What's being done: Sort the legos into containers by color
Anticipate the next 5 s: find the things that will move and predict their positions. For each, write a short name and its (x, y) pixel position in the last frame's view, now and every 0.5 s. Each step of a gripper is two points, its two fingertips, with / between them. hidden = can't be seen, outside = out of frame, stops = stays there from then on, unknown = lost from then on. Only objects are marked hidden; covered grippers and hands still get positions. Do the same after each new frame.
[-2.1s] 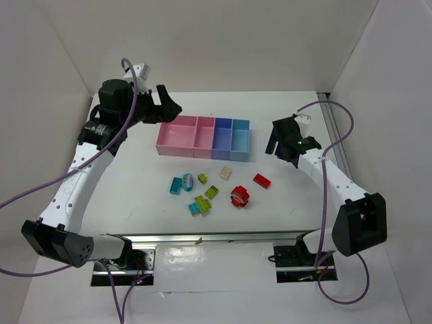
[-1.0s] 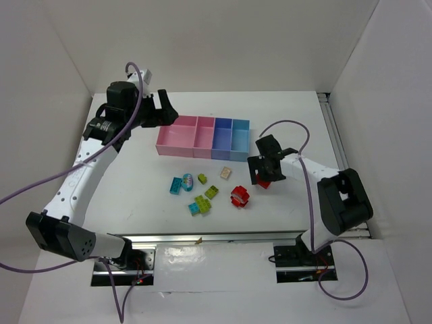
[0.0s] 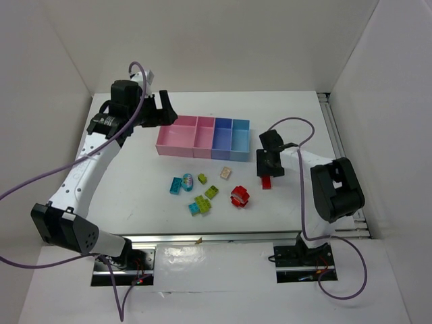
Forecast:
red rectangular brick: (266, 182) (261, 173) (252, 157) (243, 140) (239, 135) (240, 139) (241, 142) (241, 142) (241, 142) (241, 142) hidden
red flower-printed brick: (240, 195) (240, 195) (240, 195) (240, 195) (240, 195) (240, 195) (240, 195) (240, 195) (240, 195) (241, 194) (235, 183)
small red brick: (240, 191) (240, 191) (240, 191) (240, 191) (240, 191) (240, 191) (240, 191) (240, 191) (240, 191) hidden (232, 171)
red rounded brick: (239, 200) (239, 200) (239, 200) (239, 200) (239, 200) (239, 200) (239, 200) (239, 200) (239, 200) (240, 200) (232, 188)
red square brick: (239, 198) (239, 198) (239, 198) (239, 198) (239, 198) (239, 198) (239, 198) (239, 198) (239, 198) (240, 198) (233, 186)
robot's left gripper: (154, 117)/(176, 115) (155, 116)/(177, 115) (156, 125)/(177, 123) (159, 161)/(180, 158) (160, 157)/(181, 155) (161, 154)/(182, 152) stops
robot's right gripper: (261, 176)/(273, 176) (262, 180)/(269, 181) (251, 140)/(259, 141) (236, 130)/(243, 131) (233, 126)/(245, 128) (241, 136)/(259, 136) (229, 184)/(246, 176) (228, 193)/(245, 185) (232, 195)/(246, 188) (236, 193)/(244, 190) (235, 185)/(243, 183)

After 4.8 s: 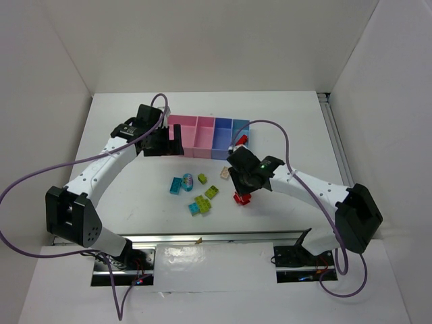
red flower-printed brick: (242, 194) (230, 172) (231, 159) (228, 165) (231, 167) (232, 169) (233, 168) (233, 168) (233, 167) (228, 161) (217, 149)
small red brick: hidden (233, 169) (237, 155) (235, 160) (238, 163) (240, 163) (240, 162) (240, 162) (240, 161) (242, 151) (246, 128)
red rounded brick: (241, 199) (224, 178) (220, 163) (216, 171) (219, 175) (221, 176) (221, 176) (221, 175) (221, 175) (218, 169) (209, 159)
red square brick: (241, 197) (226, 176) (224, 161) (221, 169) (224, 172) (225, 173) (226, 173) (226, 172) (226, 172) (222, 166) (212, 155)
robot's left gripper: (162, 154)/(182, 153) (170, 145)/(188, 144) (193, 142)/(199, 147) (210, 134)/(214, 142) (223, 153)/(224, 161) (223, 152)/(223, 159) (228, 149)/(225, 157) (232, 157)/(231, 162) (232, 163)/(232, 165) (230, 160)/(229, 162) (211, 147)/(214, 147)
robot's right gripper: (239, 191)/(247, 188) (231, 164)/(238, 162) (236, 154)/(240, 154) (234, 160)/(236, 160) (237, 162)/(239, 161) (238, 162)/(240, 162) (238, 162)/(240, 162) (238, 161)/(240, 162) (238, 161)/(240, 161) (240, 155)/(242, 155) (244, 127)/(250, 128)

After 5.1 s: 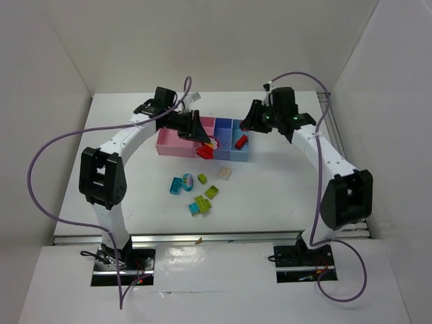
red flower-printed brick: (212, 143) (202, 131) (201, 128) (202, 124) (206, 116) (209, 108) stops
red rounded brick: (204, 153) (197, 141) (195, 139) (197, 136) (202, 129) (207, 122) (207, 120) (207, 119) (206, 118) (206, 122) (207, 124)
red square brick: (207, 149) (199, 137) (197, 134) (199, 131) (204, 124) (208, 115) stops
robot's left gripper: (205, 141)/(210, 141) (194, 129)/(200, 128) (192, 127)/(198, 126) (192, 124)/(198, 123) (201, 118)/(203, 117) (204, 109)/(206, 106) (204, 107)/(206, 104) (204, 107)/(206, 104) (204, 106)/(206, 103) (203, 110)/(206, 107) (203, 110)/(205, 107)
robot's right gripper: (241, 126)/(248, 127) (241, 130)/(249, 131) (238, 131)/(246, 132) (234, 129)/(248, 130) (222, 120)/(238, 117) (214, 129)/(225, 128) (207, 123)/(214, 124) (206, 123)/(209, 125) (207, 122)/(208, 124) stops

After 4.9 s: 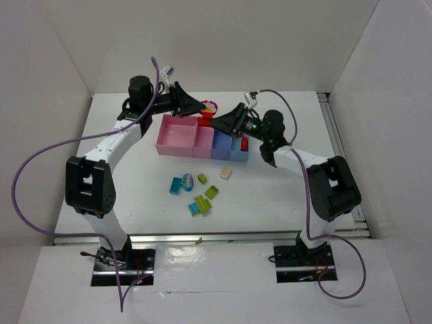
red flower-printed brick: (209, 107) (210, 106) (210, 110) (206, 122) (205, 125) (207, 125) (211, 124) (212, 120) (209, 120) (204, 118) (204, 118)
red rounded brick: (205, 122) (216, 132) (227, 136) (240, 133) (239, 140) (237, 145) stops
red square brick: (207, 115) (209, 114) (207, 119) (202, 129) (201, 133) (203, 133) (207, 132) (209, 128) (208, 129) (202, 126) (201, 126)
robot's left gripper: (203, 110)/(205, 107) (205, 107)/(207, 104) (201, 109)/(204, 106) (198, 123)/(202, 121) (198, 125)/(202, 123) (200, 125)/(204, 123) (206, 125)/(209, 123) (207, 120)/(210, 118) (203, 122)/(208, 120) (199, 119)/(204, 116) (198, 119)/(204, 117)
robot's right gripper: (210, 121)/(211, 123) (216, 131)/(218, 133) (241, 125)/(247, 128) (244, 129)/(251, 131) (238, 128)/(249, 130) (234, 125)/(248, 127) (214, 128)/(226, 128) (212, 127)/(222, 129) (209, 120)/(224, 124) (203, 127)/(220, 130) (200, 128)/(211, 130)

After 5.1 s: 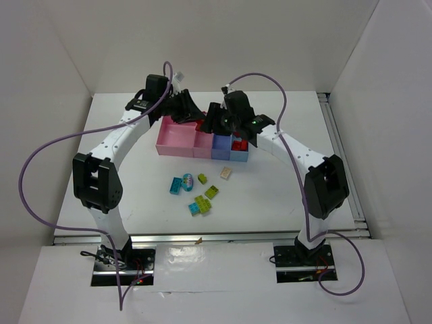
red flower-printed brick: (204, 118) (204, 119) (203, 120) (207, 116) (208, 116) (217, 120) (233, 126) (239, 140) (239, 140) hidden (239, 140)
red square brick: (201, 126) (201, 127) (201, 129) (215, 137) (233, 134) (240, 133) (242, 134) (242, 134) hidden hidden (242, 134)
robot's left gripper: (198, 119)/(204, 117) (198, 121)/(204, 119) (198, 121)/(204, 119) (201, 118)/(207, 116) (202, 115)/(208, 112) (207, 121)/(214, 119) (227, 125)/(233, 123) (227, 132)/(243, 129) (207, 132)/(223, 131) (161, 163)/(179, 159) (154, 162)/(172, 156)
robot's right gripper: (200, 129)/(210, 130) (201, 126)/(210, 128) (202, 126)/(209, 128) (215, 136)/(223, 137) (238, 127)/(246, 129) (235, 124)/(250, 127) (270, 111)/(285, 117) (280, 118)/(295, 125) (250, 133)/(265, 136) (218, 168)/(237, 170) (221, 170)/(232, 172)

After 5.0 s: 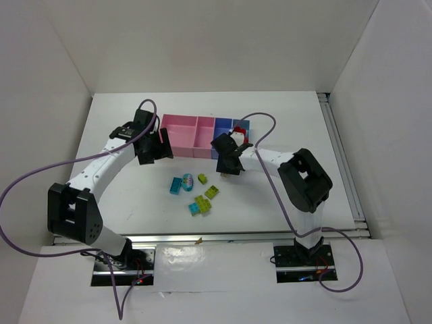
beige brick: (225, 172) hidden (223, 136) (223, 137) (223, 138) (223, 138) (223, 138) (223, 138) (223, 138) (223, 138) hidden
teal rectangular brick: (175, 186) (175, 186) (175, 186) (175, 186) (174, 186) (174, 166) (179, 128) (176, 136) (176, 136) (176, 136) hidden
robot's left gripper: (154, 161)/(172, 156) (154, 161)/(172, 157) (160, 173)/(177, 169) (166, 181)/(180, 179) (168, 186)/(180, 185) (171, 162)/(179, 162) (177, 128)/(184, 126) (166, 126)/(183, 122) (143, 128)/(160, 122) (143, 132)/(160, 125) (138, 132)/(155, 124)
robot's right gripper: (222, 170)/(231, 172) (219, 156)/(227, 157) (218, 126)/(226, 127) (217, 123)/(229, 124) (234, 123)/(247, 125) (236, 123)/(249, 125) (228, 140)/(243, 140) (189, 174)/(202, 166) (184, 185)/(195, 177) (187, 185)/(198, 176) (182, 170)/(190, 164)

